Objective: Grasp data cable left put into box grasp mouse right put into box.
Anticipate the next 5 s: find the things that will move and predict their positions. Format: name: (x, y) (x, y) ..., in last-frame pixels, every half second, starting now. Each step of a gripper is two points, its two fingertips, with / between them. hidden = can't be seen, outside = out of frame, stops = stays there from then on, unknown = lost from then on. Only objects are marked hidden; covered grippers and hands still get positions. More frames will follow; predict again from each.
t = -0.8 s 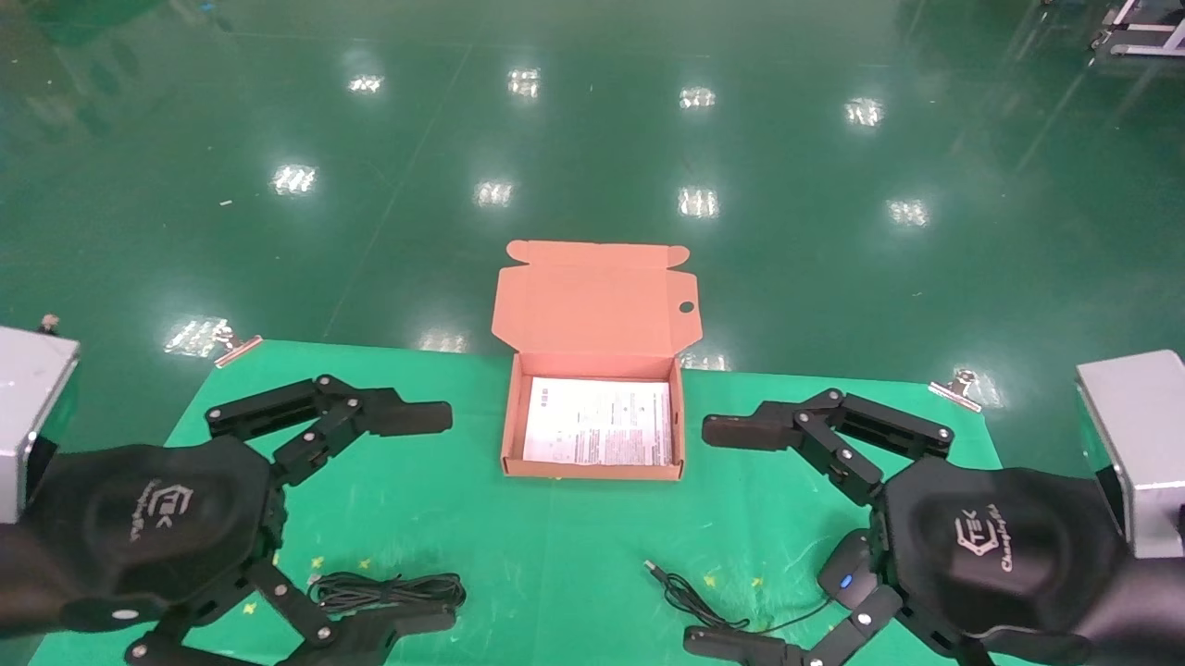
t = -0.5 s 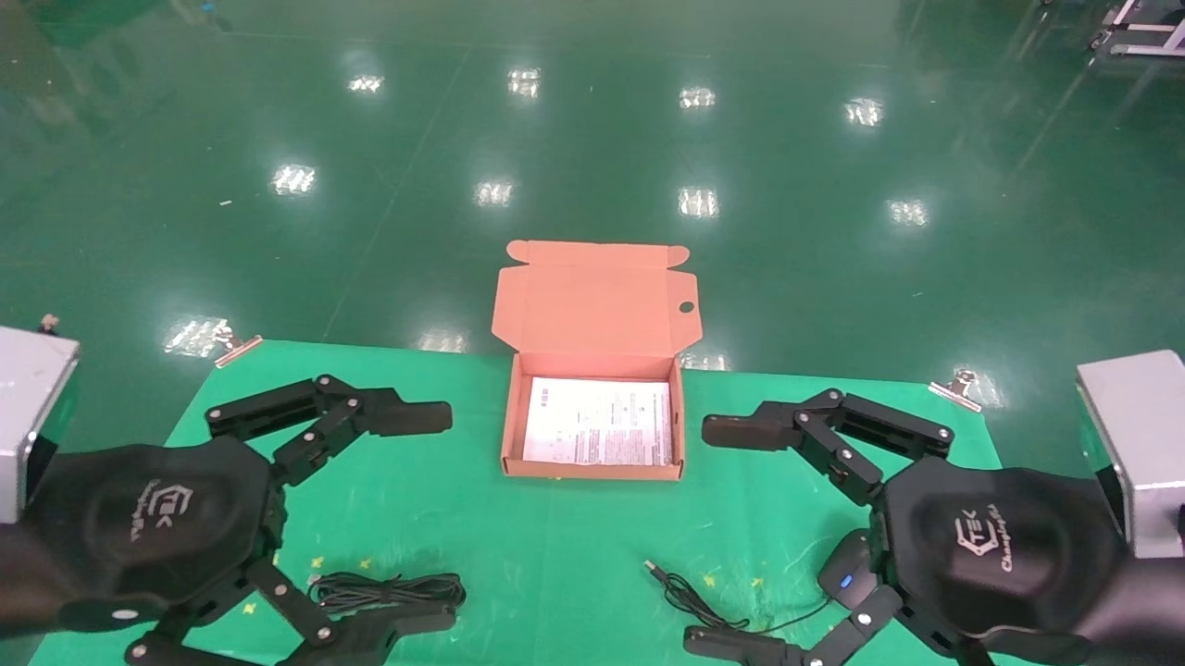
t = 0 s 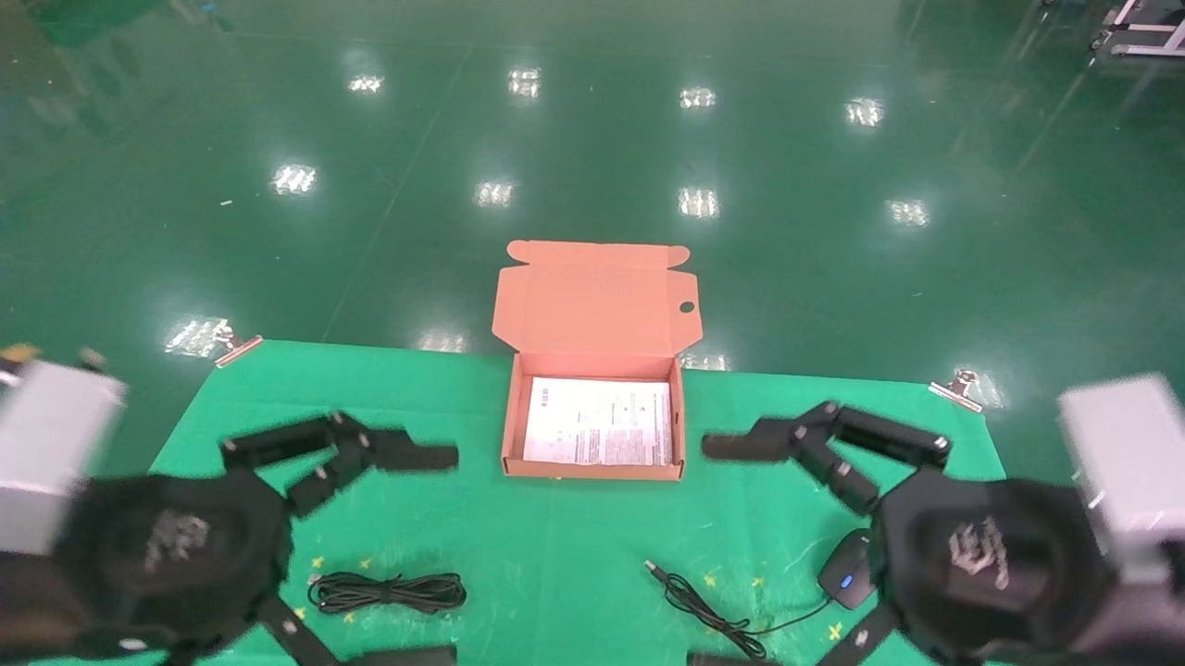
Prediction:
bundled black data cable: (387, 592) (387, 592) (387, 592) (387, 592) (387, 592) (387, 592) (387, 592) (388, 592) (391, 594) (397, 564) (427, 415)
black wired mouse: (852, 568) (852, 568) (852, 568) (852, 568) (852, 568) (852, 568) (852, 568) (852, 568) (852, 568) (834, 537) (747, 379)
robot's left gripper: (443, 636)/(447, 482) outside/(444, 549) (376, 664)/(394, 568) (377, 639)/(384, 557) (390, 646)/(386, 573) (379, 642)/(375, 572) (379, 637)/(374, 573) (383, 628)/(380, 588) (384, 616)/(383, 602) (382, 605)/(382, 594) (398, 482)/(398, 472)
robot's right gripper: (715, 642)/(716, 485) (742, 664)/(716, 539) (793, 638)/(751, 550) (777, 655)/(750, 570) outside/(733, 590) outside/(729, 591) outside/(729, 594) (732, 656)/(727, 605) (728, 640)/(726, 622) (733, 605)/(733, 599) (768, 368)/(770, 365)

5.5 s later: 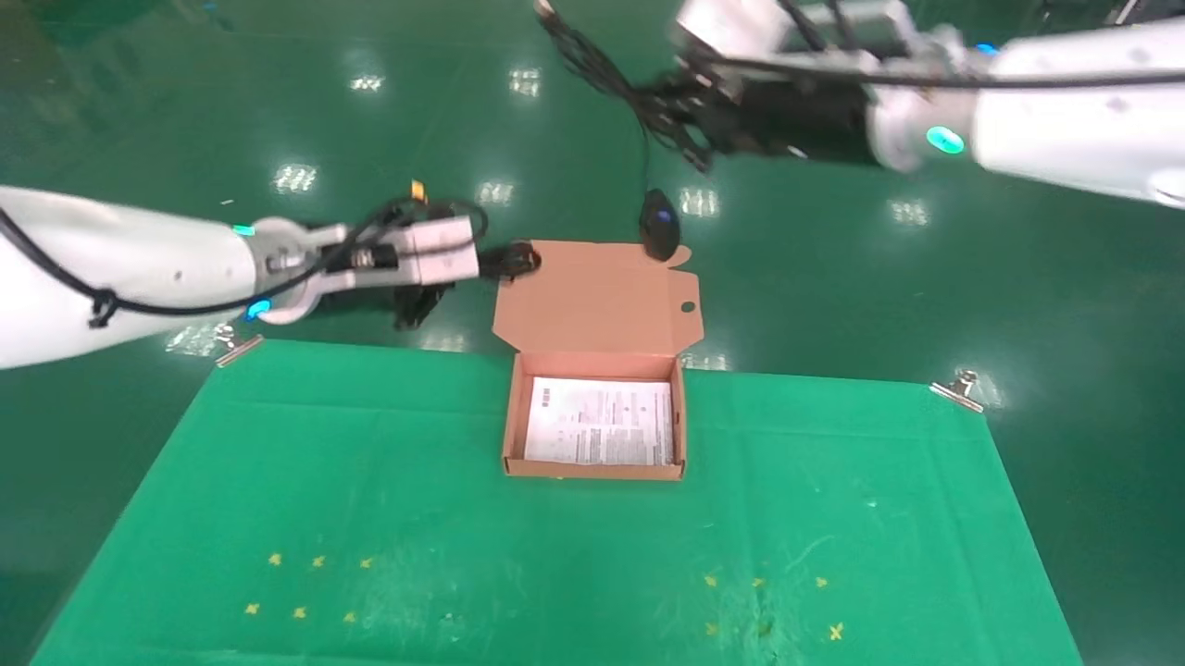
bundled black data cable: (457, 266) (424, 240) (355, 254) (287, 268) (287, 268) (311, 276) (451, 313) (559, 356) (588, 376) (586, 407) (587, 416)
black wired mouse: (659, 222) (557, 257) (544, 323) (531, 388) (567, 429) (578, 441) stops
robot's left gripper: (437, 303)/(436, 293) (406, 260)/(404, 249) (296, 288)/(293, 278) (270, 292)/(267, 282) (270, 292)/(267, 282) (294, 301)/(291, 291) (443, 337)/(441, 328) (550, 370)/(549, 361) (573, 389)/(572, 380) (558, 374)/(556, 359) (512, 300)/(504, 263)
robot's right gripper: (652, 143)/(654, 138) (582, 110)/(583, 106) (570, 189)/(572, 185) (540, 289)/(542, 286) (588, 355)/(590, 352) (597, 372)/(600, 367) (668, 314)/(682, 294) (748, 277)/(783, 231) (755, 283)/(798, 224) (754, 271)/(800, 209) (753, 240)/(794, 169)

